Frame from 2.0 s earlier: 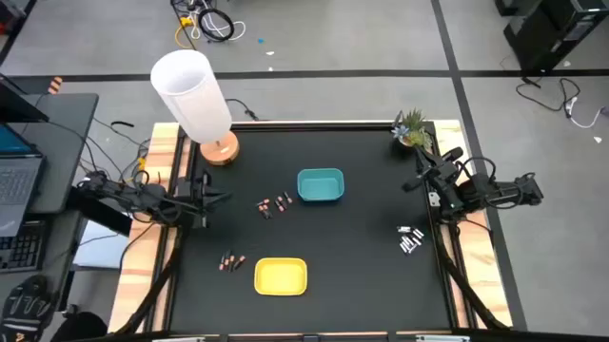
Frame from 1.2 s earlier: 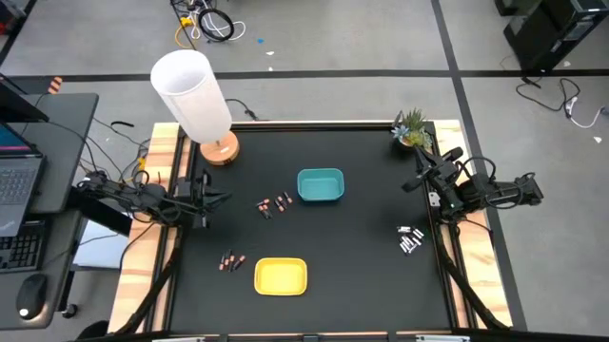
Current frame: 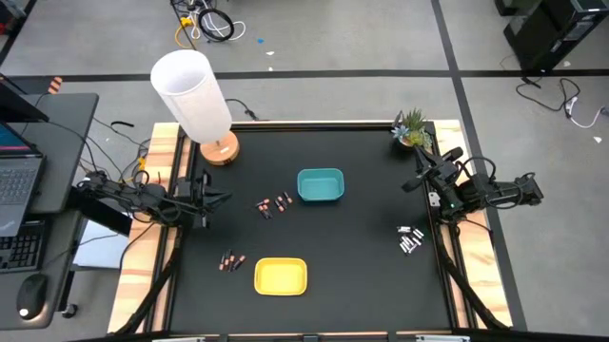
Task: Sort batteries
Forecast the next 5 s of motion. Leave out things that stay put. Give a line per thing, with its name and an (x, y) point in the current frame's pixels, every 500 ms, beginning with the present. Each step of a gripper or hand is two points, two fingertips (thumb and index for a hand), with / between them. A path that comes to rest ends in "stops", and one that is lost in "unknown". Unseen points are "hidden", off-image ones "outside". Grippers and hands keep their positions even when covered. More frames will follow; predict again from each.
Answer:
left gripper: (231, 194)/(231, 197) (229, 189)/(229, 192) (229, 187)/(229, 190) (229, 186)/(229, 189) (232, 189)/(232, 192) (232, 189)/(232, 192) (232, 185)/(232, 188) stops
right gripper: (404, 190)/(402, 187) (404, 190)/(402, 187) (404, 190)/(402, 187) (403, 188)/(402, 186) (397, 181)/(397, 178) (397, 174)/(398, 171) (391, 175)/(392, 172) (375, 185)/(376, 182) (366, 207)/(365, 203) (376, 225)/(374, 220) (386, 232)/(382, 225)

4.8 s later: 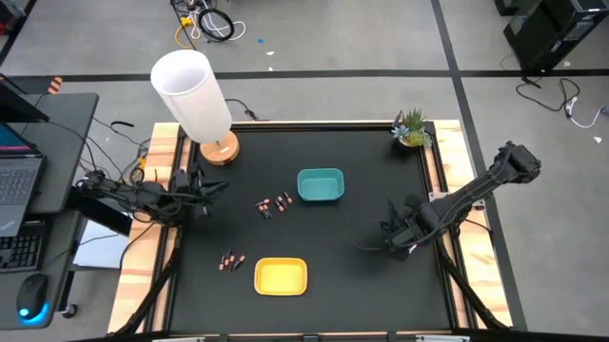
right gripper: (385, 231)/(382, 224) (388, 234)/(384, 226) (389, 235)/(384, 228) (390, 236)/(386, 228) (393, 236)/(388, 227) (395, 234)/(392, 226) (398, 232)/(395, 224) (400, 231)/(398, 223) (402, 231)/(400, 224) (399, 229)/(397, 223) (384, 212)/(383, 208)

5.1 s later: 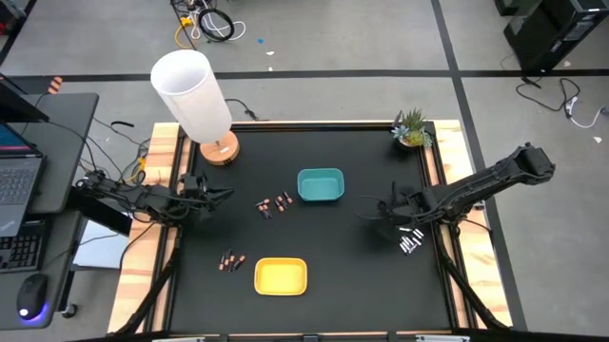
silver battery: hidden (332, 169) (323, 177) (314, 187) (313, 189) (315, 191) stops
silver battery: (412, 248) (412, 248) (412, 248) (412, 248) (412, 248) (412, 248) (412, 248) (420, 256) (428, 262) (433, 265) (434, 266)
right gripper: (381, 208)/(380, 204) (344, 181)/(344, 176) (321, 180)/(322, 175) (321, 182)/(321, 172) (354, 214)/(352, 204) (378, 233)/(374, 223) (394, 237)/(390, 227) (402, 235)/(400, 226) (401, 231)/(399, 226) (381, 223)/(379, 219) (358, 212)/(358, 206)
hand on the left: outside outside (55, 22)/(57, 29) (130, 11)/(130, 18) (202, 8)/(200, 15) (272, 2)/(268, 7) (345, 28)/(341, 35) (416, 62)/(409, 70) (482, 124)/(474, 131) (538, 182)/(528, 188) outside
hand on the right: outside outside outside outside outside outside (386, 3)/(390, 7) (470, 24)/(468, 31) (552, 104)/(549, 111) outside outside

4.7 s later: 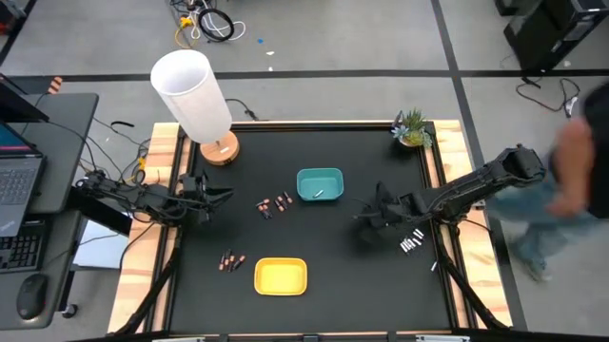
right gripper: (367, 219)/(366, 215) (352, 207)/(352, 201) (337, 196)/(338, 187) (322, 185)/(324, 173) (372, 238)/(368, 229) (392, 248)/(385, 239) (398, 247)/(392, 239) (402, 249)/(395, 241) (404, 252)/(398, 244) (404, 251)/(399, 245) (398, 250)/(396, 246)
hand on the left: (557, 204)/(547, 211) outside outside outside (580, 185)/(575, 192) (493, 140)/(489, 148) outside outside outside outside outside

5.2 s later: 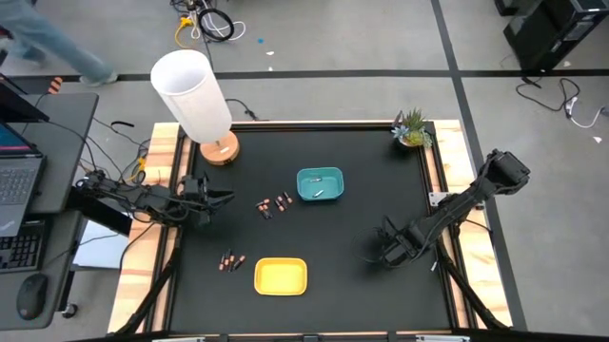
silver battery: hidden (344, 216) (335, 204) (326, 193) (317, 181) stops
right gripper: (392, 247)/(389, 243) (344, 219)/(344, 214) (354, 226)/(351, 220) (363, 234)/(359, 226) (372, 242)/(366, 233) (402, 254)/(394, 247) (412, 260)/(403, 255) (413, 262)/(405, 256) (420, 266)/(411, 260) (428, 268)/(420, 262) (435, 269)/(427, 263)

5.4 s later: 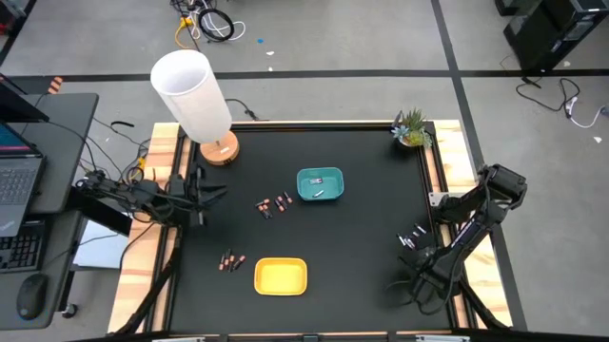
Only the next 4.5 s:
silver battery: (318, 194) (318, 194) (318, 194) (318, 194) (323, 192) (329, 192) (334, 192) stops
silver battery: hidden hidden hidden (328, 210) (314, 191) (310, 191) (304, 191) stops
silver battery: (402, 240) (402, 240) hidden (402, 240) (402, 240) hidden hidden hidden hidden (340, 180)
right gripper: (436, 268)/(431, 264) (432, 267)/(428, 264) (400, 260)/(396, 256) (329, 213)/(328, 208) (319, 193)/(319, 183) (349, 212)/(346, 202) (385, 236)/(379, 227) (399, 243)/(393, 235) (397, 237)/(394, 234) (339, 181)/(341, 178)

